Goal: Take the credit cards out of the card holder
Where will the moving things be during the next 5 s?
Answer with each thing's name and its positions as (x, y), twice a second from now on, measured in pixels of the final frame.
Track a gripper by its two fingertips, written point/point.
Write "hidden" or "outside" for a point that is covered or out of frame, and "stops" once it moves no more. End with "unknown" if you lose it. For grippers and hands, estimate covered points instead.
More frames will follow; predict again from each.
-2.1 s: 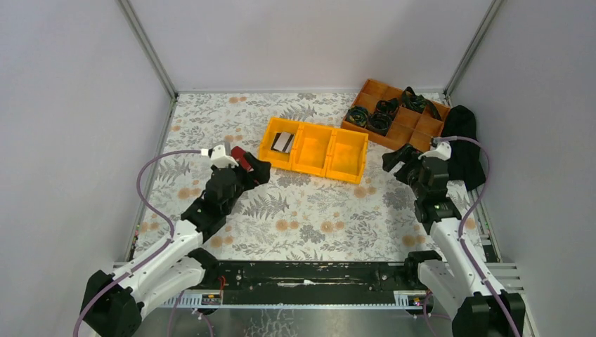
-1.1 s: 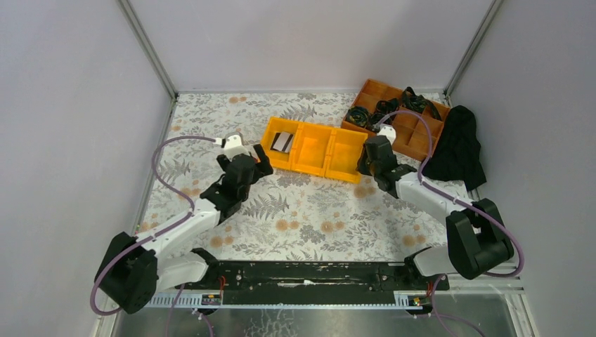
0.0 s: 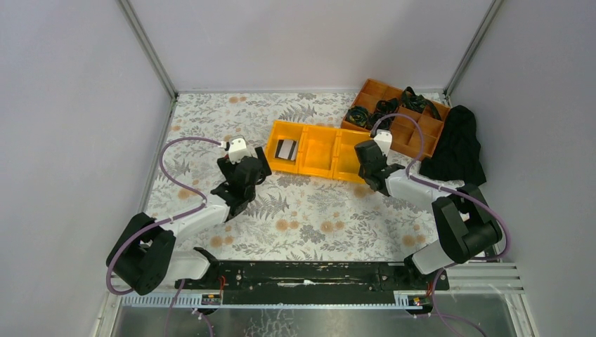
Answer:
stack of credit cards: (287, 150) (289, 148) (290, 148) (290, 148) (288, 149) (285, 151) (282, 153) (282, 153) (281, 155) (279, 158) (279, 162)
robot's left gripper: (238, 167)/(262, 160) (247, 164)/(269, 160) (267, 150)/(273, 150) (259, 150)/(271, 149) (268, 155)/(270, 155) (264, 164)/(267, 163) (263, 164)/(267, 163) (262, 163)/(268, 163) (263, 160)/(265, 160) (262, 168)/(264, 168) (261, 172)/(264, 172)
robot's right gripper: (369, 168)/(371, 168) (371, 164)/(386, 168) (372, 163)/(388, 167) (371, 163)/(388, 168) (370, 162)/(387, 167) (370, 163)/(386, 167) (365, 155)/(374, 156) (361, 148)/(376, 149) (363, 148)/(365, 148) (364, 158)/(366, 158) (365, 163)/(367, 163)

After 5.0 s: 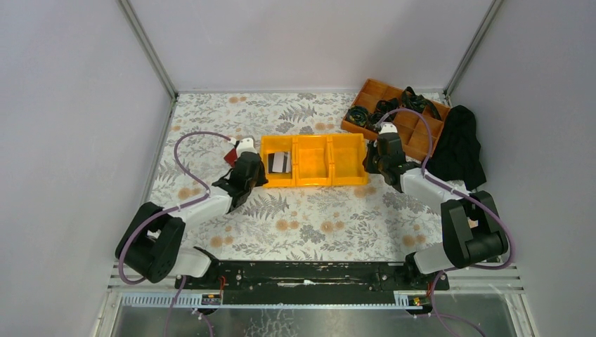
red card holder: (237, 157) (237, 157) (237, 157) (243, 160) (243, 160) (244, 162) (245, 160) (243, 160) (261, 164) (295, 202) (304, 213)
robot's left gripper: (261, 172)/(264, 172) (260, 170)/(266, 169) (253, 164)/(271, 161) (225, 159)/(244, 143) (221, 160)/(234, 142) (227, 169)/(241, 152) (237, 155)/(237, 154) (233, 156)/(234, 155) (257, 157)/(259, 156) (293, 204)/(295, 204) (295, 210)/(313, 209)
robot's right gripper: (365, 163)/(367, 163) (363, 159)/(366, 159) (358, 156)/(371, 157) (364, 153)/(379, 155) (364, 153)/(379, 155) (362, 155)/(377, 157) (361, 156)/(376, 158) (361, 156)/(376, 158) (359, 157)/(374, 158) (357, 155)/(374, 157) (349, 164)/(367, 164)

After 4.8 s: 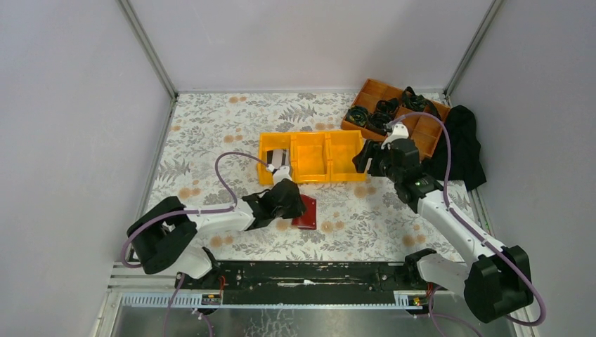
robot's left gripper: (301, 209)/(306, 209) (293, 209)/(314, 208) (286, 206)/(286, 206) (283, 213)/(286, 213) (304, 216)/(310, 216) (292, 212)/(300, 212) (286, 213)/(298, 212) (292, 215)/(305, 214) (294, 224)/(309, 223) (305, 224)/(313, 223) (305, 216)/(316, 216)
robot's right gripper: (354, 159)/(371, 160) (339, 172)/(356, 170) (319, 194)/(331, 191) (318, 198)/(318, 198) (328, 199)/(328, 199) (329, 202)/(329, 202) (326, 204)/(327, 204) (326, 207)/(329, 206) stops

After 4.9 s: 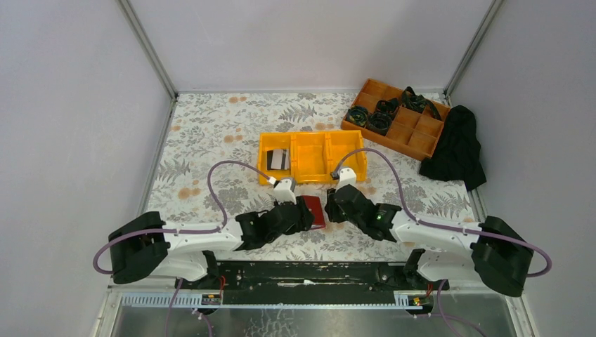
red card holder: (311, 212) (325, 208) (332, 207) (330, 206) (327, 205) (325, 205) (324, 205) (323, 205) (322, 207) stops
robot's left gripper: (304, 217)/(314, 217) (323, 212)/(333, 213) (336, 214)/(337, 214) (332, 207)/(332, 207) (327, 204)/(330, 204) (311, 223)/(313, 223) (311, 221)/(313, 221) (318, 233)/(325, 234) (304, 217)/(317, 217) (302, 211)/(315, 211) (309, 222)/(321, 223)
robot's right gripper: (326, 208)/(332, 206) (334, 200)/(342, 198) (348, 204)/(357, 203) (347, 204)/(357, 202) (343, 198)/(353, 196) (336, 202)/(342, 201) (339, 215)/(340, 214) (337, 198)/(342, 197) (329, 206)/(337, 205) (327, 217)/(336, 215) (330, 209)/(339, 206)

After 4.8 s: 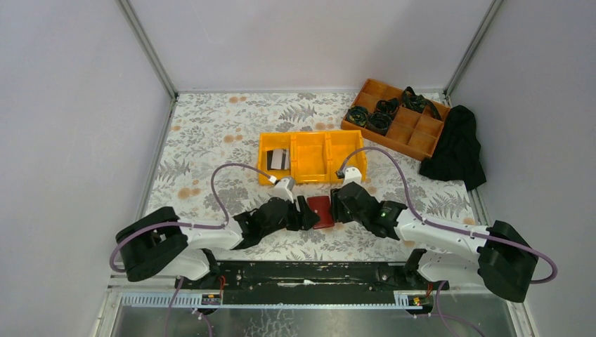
robot's left gripper: (308, 218)/(320, 218) (311, 223)/(323, 224) (317, 220)/(328, 220) (322, 220)/(333, 221) (329, 220)/(329, 220) (329, 214)/(329, 214) (325, 211)/(329, 211) (311, 218)/(319, 216) (322, 214)/(329, 213) (322, 214)/(329, 213) (314, 216)/(320, 214)

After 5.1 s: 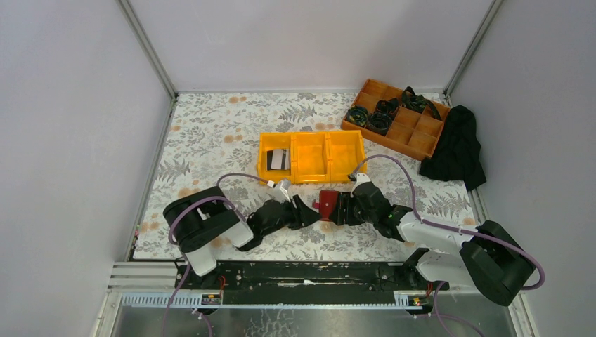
red card holder: (331, 206) (333, 204) (338, 202) (343, 199) (332, 196) (294, 205) (298, 208) (302, 209) (304, 210) (306, 212) (307, 214)
robot's left gripper: (315, 216)/(321, 214) (322, 213)/(328, 212) (330, 211)/(332, 210) (336, 207)/(336, 207) (332, 198)/(332, 198) (292, 200)/(292, 200) (315, 219)/(315, 219) (318, 228)/(324, 230) (329, 231)/(338, 236) (281, 206)/(289, 206) (288, 206)/(295, 207)
robot's right gripper: (330, 217)/(341, 215) (330, 217)/(342, 215) (334, 217)/(346, 215) (343, 210)/(356, 209) (350, 204)/(364, 203) (348, 203)/(362, 202) (348, 203)/(362, 202) (354, 202)/(368, 201) (353, 201)/(367, 200) (337, 207)/(337, 207) (320, 221)/(320, 221)

